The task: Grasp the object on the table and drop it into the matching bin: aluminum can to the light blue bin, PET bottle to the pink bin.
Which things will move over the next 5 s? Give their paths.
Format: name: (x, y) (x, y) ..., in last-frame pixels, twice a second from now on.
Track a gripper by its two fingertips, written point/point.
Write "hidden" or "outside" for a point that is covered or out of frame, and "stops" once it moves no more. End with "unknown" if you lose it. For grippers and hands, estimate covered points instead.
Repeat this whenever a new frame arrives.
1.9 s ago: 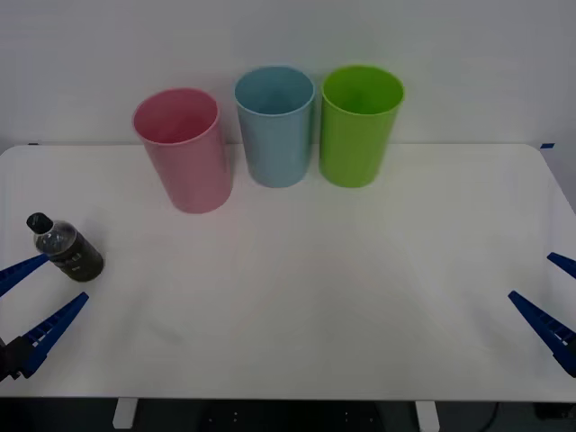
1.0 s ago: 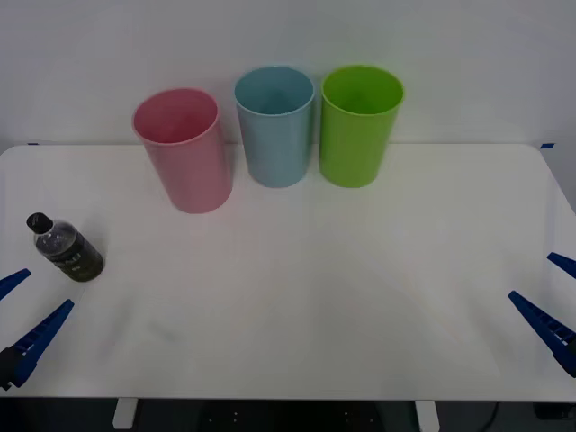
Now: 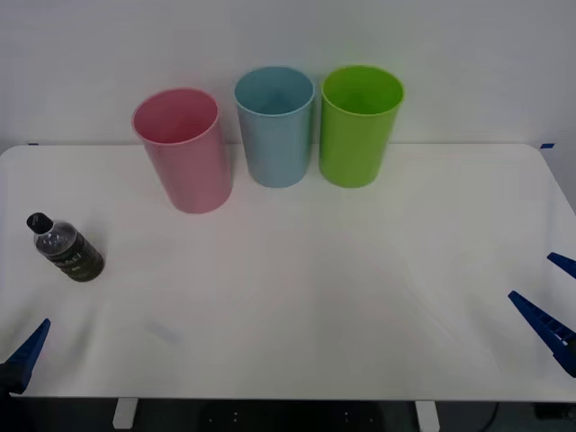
PET bottle with black cap and dark label: (68, 249) (68, 249) (68, 249) (68, 249) (68, 249) (68, 249) (68, 249) (68, 250) (63, 244) (53, 217) (39, 179)
robot's left gripper: (42, 321)/outside (49, 308)/outside (63, 290)/(9, 288) (78, 273)/(28, 271) (87, 258)/(38, 256) (95, 246)/(47, 245) (96, 244)/(50, 243) (81, 245)/(70, 245) (77, 242)/(67, 242) (68, 215)/(58, 215) (56, 168)/(48, 169)

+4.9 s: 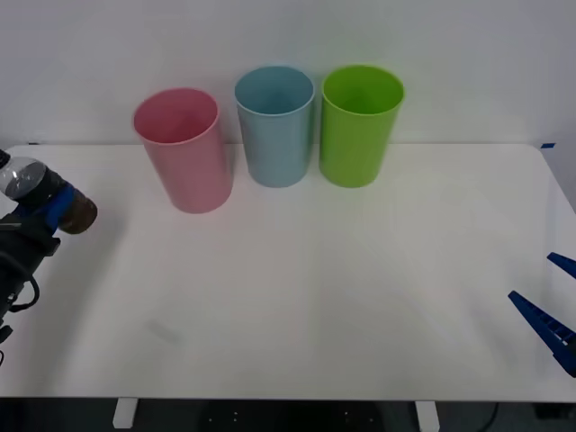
PET bottle with black cap and dark label: (45, 193) (27, 139) (60, 101) (93, 65) (137, 56) (152, 77) (167, 97) (193, 147) (194, 158) stops
robot's left gripper: (59, 182)/(50, 183) (38, 130)/(29, 131) (52, 84)/(43, 84) (108, 61)/(99, 60) (150, 52)/(141, 51) (160, 51)/(151, 50) (173, 51)/(139, 48) (171, 52)/(129, 52) (137, 66)/(97, 66) (77, 95)/(36, 95) (33, 145)/outside

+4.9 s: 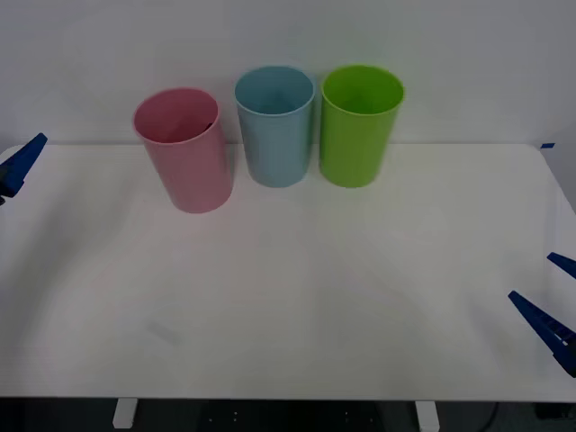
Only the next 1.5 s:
robot's left gripper: (37, 137)/outside (10, 197)/outside (4, 246)/outside (13, 266)/outside

